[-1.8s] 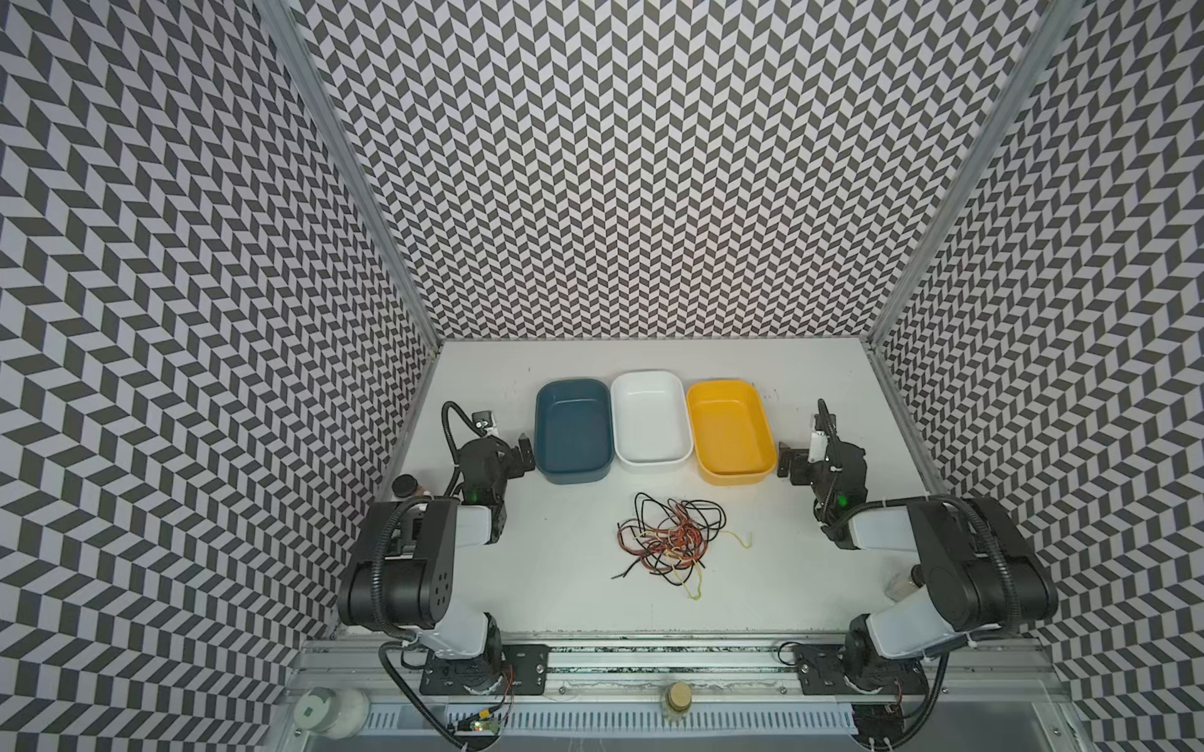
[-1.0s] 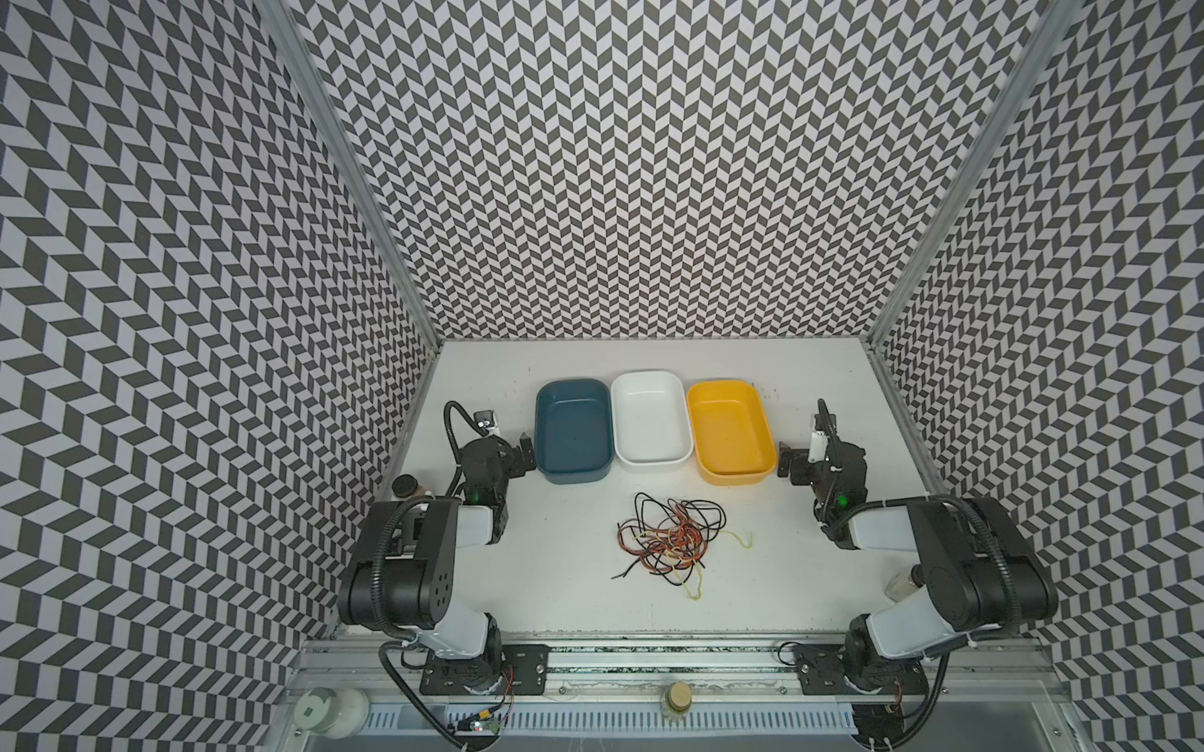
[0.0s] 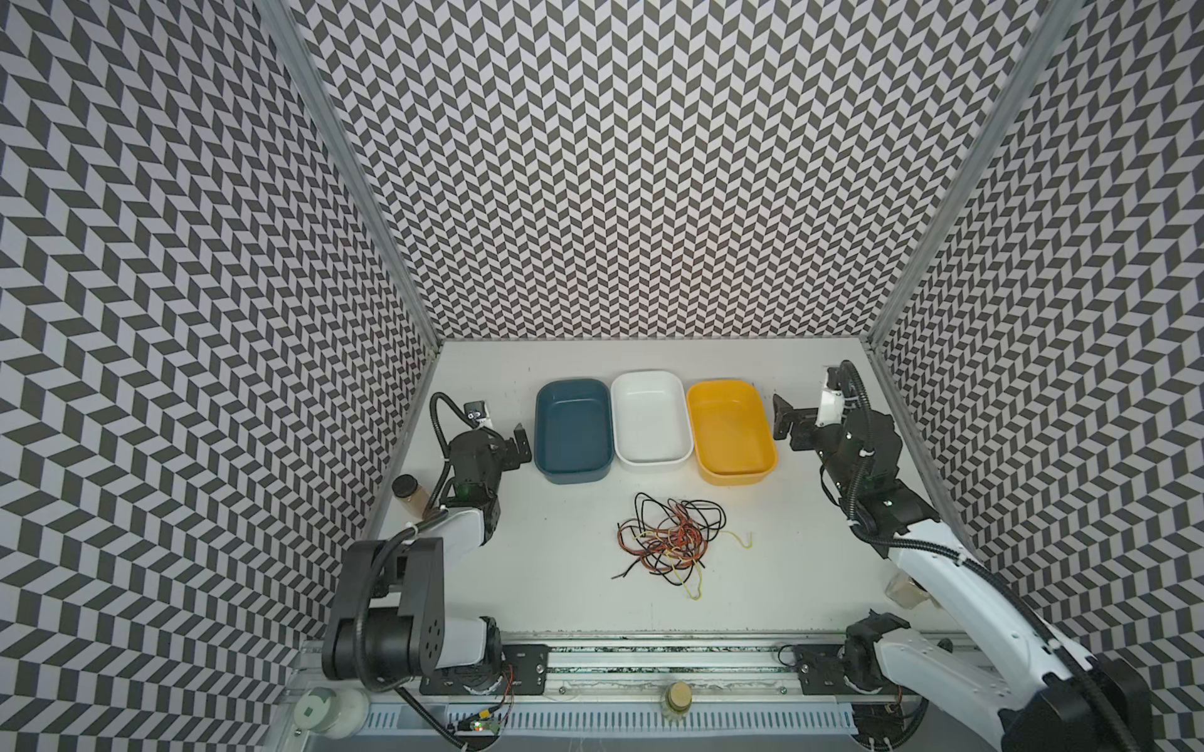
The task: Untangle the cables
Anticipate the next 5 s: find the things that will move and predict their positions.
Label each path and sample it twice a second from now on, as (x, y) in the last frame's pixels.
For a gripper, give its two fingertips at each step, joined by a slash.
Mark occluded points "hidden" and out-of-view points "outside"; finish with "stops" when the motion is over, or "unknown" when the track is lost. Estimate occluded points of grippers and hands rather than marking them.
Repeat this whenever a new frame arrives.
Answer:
black cables: (672, 536) (672, 536) (672, 536) (672, 536) (676, 535) (679, 533) (677, 532) (672, 534) (666, 540) (658, 543) (647, 538)
yellow cable: (698, 553) (698, 553) (698, 553) (698, 553) (697, 550) (694, 545) (691, 543) (686, 544) (677, 550) (671, 553) (666, 546)
robot's left gripper: (474, 432)/(520, 425) (448, 417)/(484, 384) (519, 473)/(560, 451) (579, 532)/(628, 527) (620, 541)/(667, 538) (639, 548)/(675, 544) (644, 553)/(664, 551) (654, 550)/(655, 550) (646, 552)/(647, 552) (639, 545)/(640, 545) (615, 532)/(616, 532)
robot's right gripper: (783, 395)/(835, 393) (772, 420)/(809, 428) (718, 516)/(745, 512) (693, 555)/(713, 550) (688, 546)/(704, 543) (685, 537)/(695, 535) (675, 536)/(688, 532) (669, 534)/(683, 530) (671, 525)/(684, 522) (685, 514)/(685, 514) (730, 511)/(730, 511)

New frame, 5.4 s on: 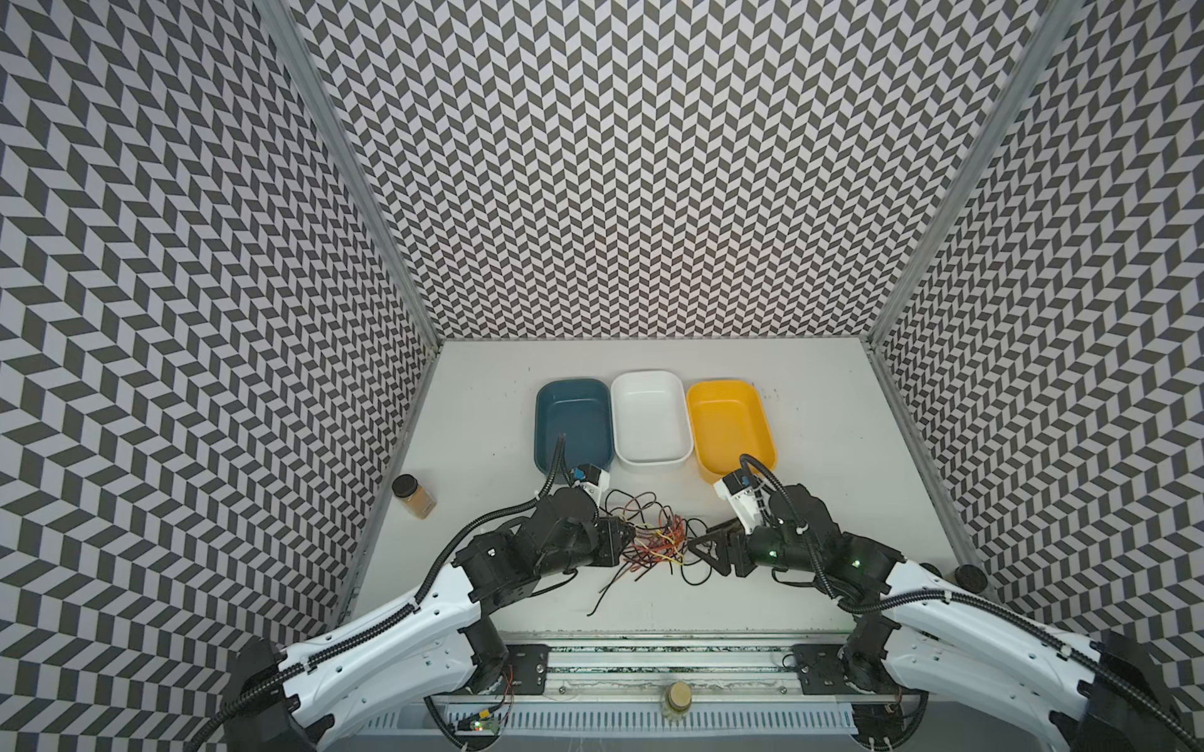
red cable: (647, 532) (659, 524) (672, 515) (678, 515) (676, 521) (654, 524) (649, 528) (649, 528) (654, 526) (661, 526) (664, 525)
red cable: (658, 541) (670, 529) (681, 517) (695, 514) (711, 518) (730, 524) (747, 532) (743, 543) (739, 550) stops
red cable: (655, 545) (666, 534) (677, 523) (691, 518) (705, 525) (721, 532) (741, 540) (736, 548) stops
black cables: (653, 540) (663, 532) (674, 525) (683, 522) (692, 525) (694, 528) (704, 534) stops
yellow cable: (666, 541) (673, 532) (681, 523) (686, 518) (683, 521) (675, 521) (709, 523) (702, 532) stops
robot's left gripper: (633, 532)/(634, 532) (650, 529)/(651, 529) (661, 522)/(662, 522) (670, 532)/(670, 532) (660, 537)/(661, 537) (615, 527)/(616, 526) (598, 525)/(598, 525) (608, 521)/(609, 520) (635, 520)/(637, 520) (647, 522)/(648, 522) (648, 524)/(649, 524)
robot's right gripper: (687, 545)/(703, 534) (677, 553)/(696, 536) (686, 533)/(706, 523) (696, 518)/(714, 512) (719, 506)/(719, 506) (753, 519)/(754, 519) (771, 528)/(772, 528) (728, 539)/(751, 534) (679, 566)/(696, 546) (657, 567)/(672, 545) (660, 556)/(670, 544)

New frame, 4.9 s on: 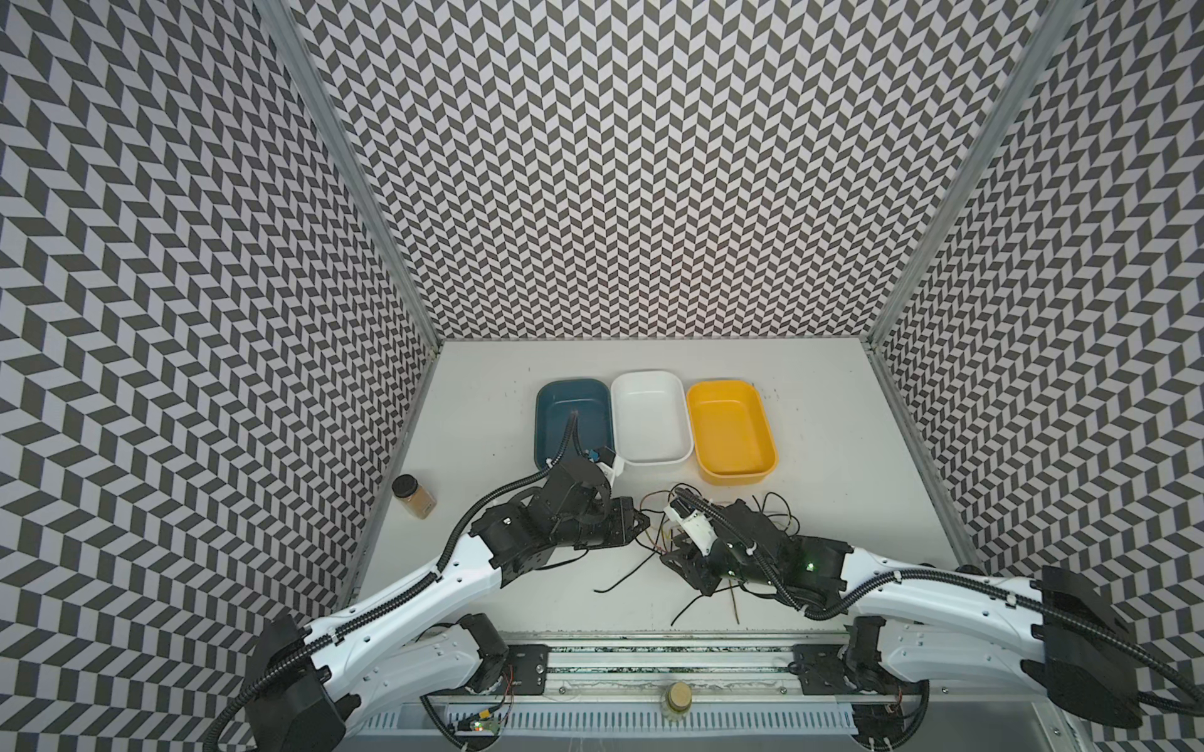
red cable: (662, 525) (671, 528) (679, 532) (681, 532) (681, 532) (681, 532) (683, 523) (684, 492) (673, 469) (658, 448) (634, 423)
yellow cable: (696, 536) (690, 538) (685, 540) (692, 538) (692, 538) (692, 538) (691, 535) (686, 528) (689, 520) (695, 512) (694, 507)
robot's left gripper: (648, 523)/(649, 523) (645, 525)/(648, 525) (626, 493)/(643, 491) (641, 514)/(667, 510) (664, 533)/(684, 533) (669, 531)/(678, 531) (676, 516)/(677, 516) (671, 464)/(672, 464) (650, 409)/(651, 408) (638, 412)/(640, 412) (618, 405)/(619, 405)
robot's right gripper: (659, 557)/(671, 542) (664, 553)/(664, 553) (682, 566)/(682, 566) (686, 562)/(686, 562) (682, 560)/(683, 560) (681, 565)/(681, 565) (678, 571)/(684, 560) (677, 572)/(691, 550) (687, 557)/(705, 537) (702, 525)/(724, 515) (699, 532)/(719, 525)

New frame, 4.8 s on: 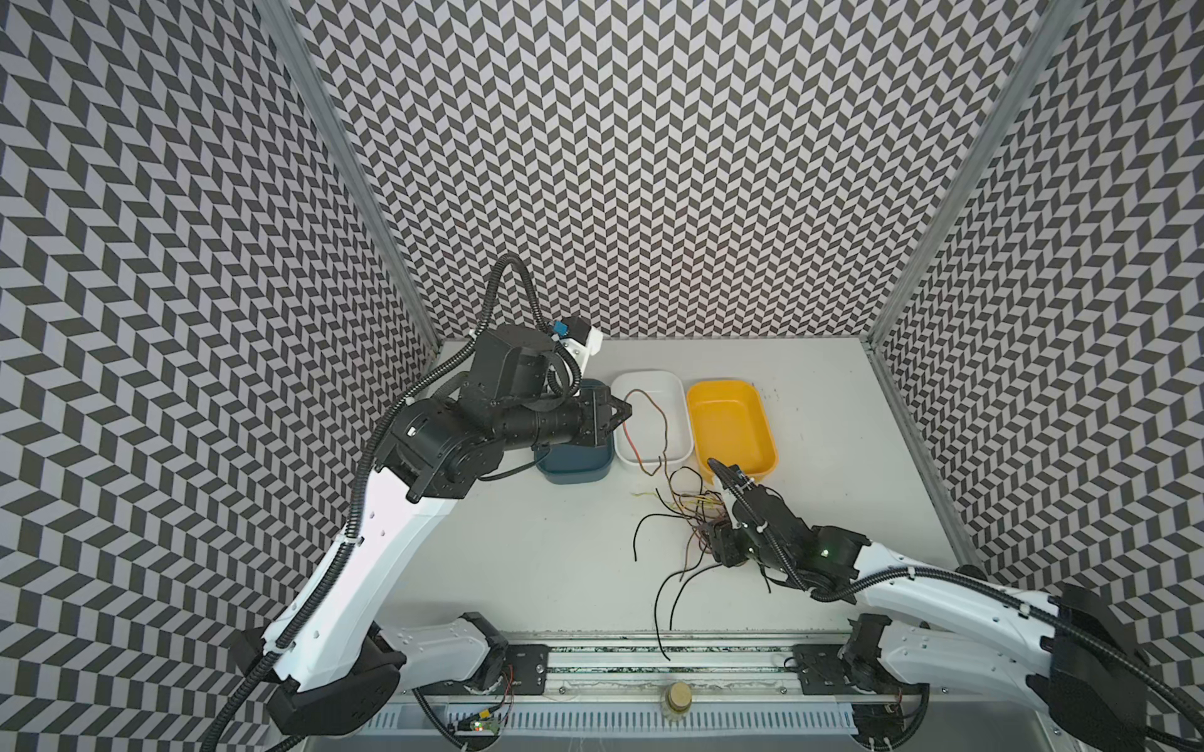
red cable: (649, 436) (611, 402) (594, 400) (590, 382) (654, 360) (715, 369) (734, 391) (729, 405) (724, 419) stops
robot's left gripper: (628, 411)/(629, 411) (591, 381)/(593, 382) (554, 368)/(556, 368) (568, 362)/(570, 362) (639, 335)/(640, 335) (721, 337)/(722, 337) (735, 374)/(736, 374) (725, 407)/(726, 407) (716, 406)/(717, 406) (711, 392)/(716, 393) (705, 380)/(727, 382)
robot's right gripper: (699, 527)/(722, 518) (702, 536)/(719, 531) (702, 536)/(721, 529) (728, 519)/(767, 505) (772, 507)/(821, 500) (812, 510)/(860, 504) (808, 515)/(854, 506) (802, 517)/(846, 506) stops

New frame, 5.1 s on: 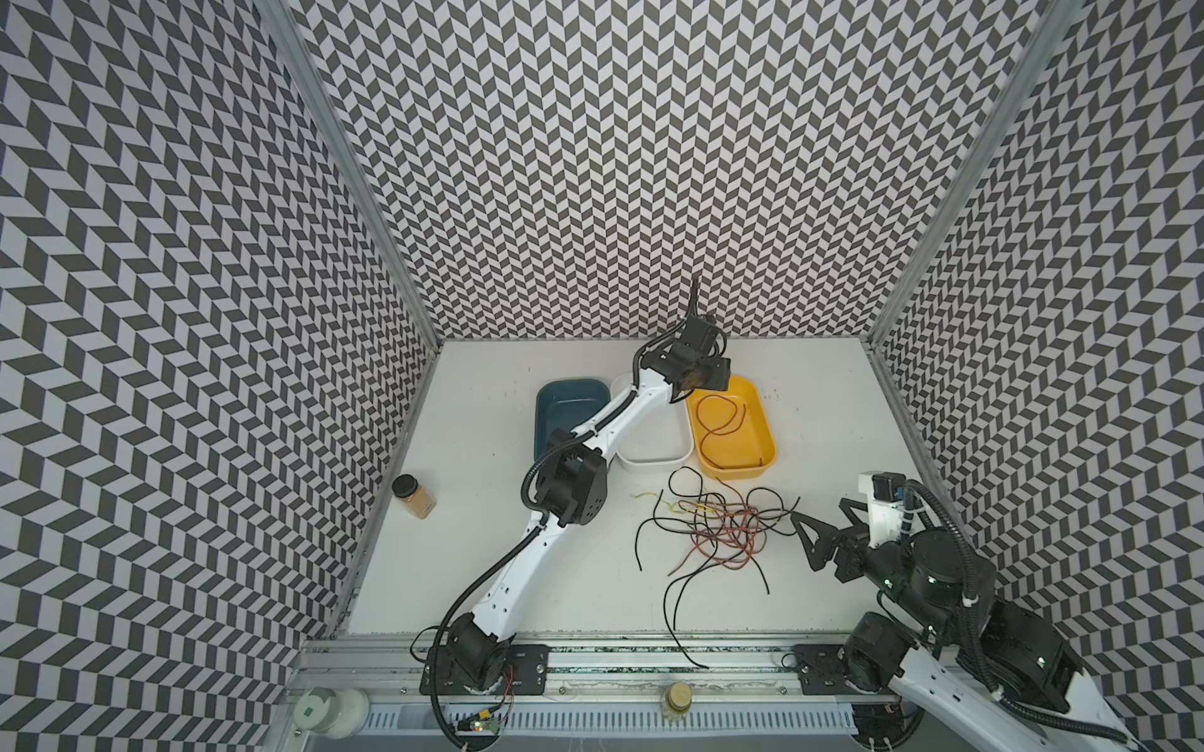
red cable: (726, 534) (726, 534) (726, 534) (725, 534) (726, 534) (733, 528) (749, 512) (766, 496) (749, 489) (732, 495) (727, 496)
red cable: (722, 540) (722, 540) (722, 540) (722, 540) (722, 540) (728, 538) (743, 536) (757, 533) (750, 527) (738, 541) (734, 543)
robot's left gripper: (707, 368)/(732, 370) (688, 309)/(748, 328) (520, 456)/(580, 469) (479, 489)/(539, 492) (492, 488)/(550, 491) (498, 487)/(555, 491) (505, 488)/(562, 494) (508, 489)/(564, 495) (548, 495)/(598, 512) (638, 514)/(668, 570) (673, 500)/(699, 558)
robot's right gripper: (795, 512)/(839, 502) (777, 513)/(823, 503) (743, 524)/(785, 514) (732, 535)/(755, 530) (734, 537)/(743, 535) (746, 521)/(746, 521) (765, 486)/(765, 486) (795, 457)/(795, 457) (773, 443)/(773, 443) (754, 462)/(754, 462) (751, 463)/(751, 463)

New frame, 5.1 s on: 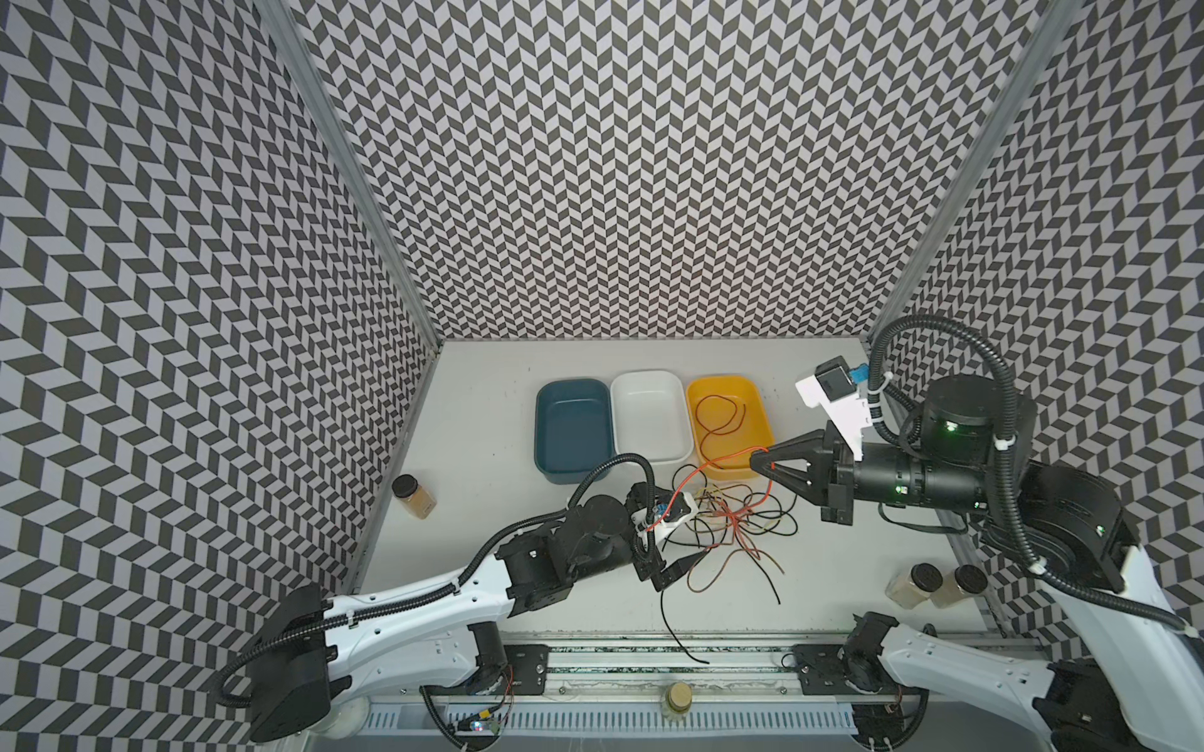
red cable: (726, 496) (720, 500) (715, 513) (761, 494) (806, 476) (846, 463) (862, 478) (875, 489) (909, 509) (854, 464) (799, 419)
red cable: (734, 543) (728, 553) (700, 590) (697, 547) (694, 504) (678, 471) (606, 474) (560, 471) (491, 446) (511, 460) (530, 474)
robot's left gripper: (677, 495)/(704, 552) (684, 478)/(716, 530) (697, 478)/(726, 523) (703, 496)/(704, 497) (693, 483)/(694, 485) (626, 440)/(627, 441) (528, 466)/(529, 466) (494, 476)/(495, 476) (488, 459)/(489, 459) (519, 474)/(520, 474) (525, 480)/(527, 480)
robot's right gripper: (752, 459)/(752, 459) (754, 457)/(754, 457) (753, 471)/(753, 471) (771, 449)/(771, 449) (871, 430)/(871, 430) (936, 443)/(936, 443) (944, 452)/(944, 452) (948, 465)/(948, 465) (962, 488)/(962, 488) (902, 440)/(902, 440) (841, 378)/(841, 377)

